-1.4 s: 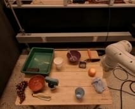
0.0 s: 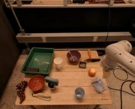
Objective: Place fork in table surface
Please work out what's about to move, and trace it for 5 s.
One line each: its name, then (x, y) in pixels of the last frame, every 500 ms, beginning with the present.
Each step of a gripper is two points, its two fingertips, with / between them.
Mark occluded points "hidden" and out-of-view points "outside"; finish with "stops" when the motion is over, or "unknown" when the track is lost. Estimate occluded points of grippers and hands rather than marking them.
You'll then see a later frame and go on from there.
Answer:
robot's right gripper: (104, 77)/(101, 65) (104, 77)/(101, 65) (99, 71)/(97, 58) (84, 53)/(84, 42) (79, 45)/(82, 35) (78, 46)/(81, 36) (76, 51)/(79, 42) (73, 51)/(76, 42) (71, 52)/(74, 43) (69, 52)/(73, 44) (68, 53)/(72, 46)

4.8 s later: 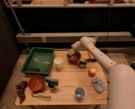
white plastic fork: (72, 56) (72, 56) (72, 56) (72, 56) (72, 56) (72, 56) (75, 55) (78, 54) (80, 64) (81, 74) (77, 76)
robot's right gripper: (68, 53)/(72, 45) (67, 54)/(71, 46) (66, 53)/(71, 46) (66, 53)/(71, 46) (66, 52)/(70, 47) (67, 50)/(68, 49) (69, 47)/(69, 46) (73, 48)/(73, 48) (74, 60)/(74, 60) (75, 72)/(75, 71) (72, 79)/(68, 71)

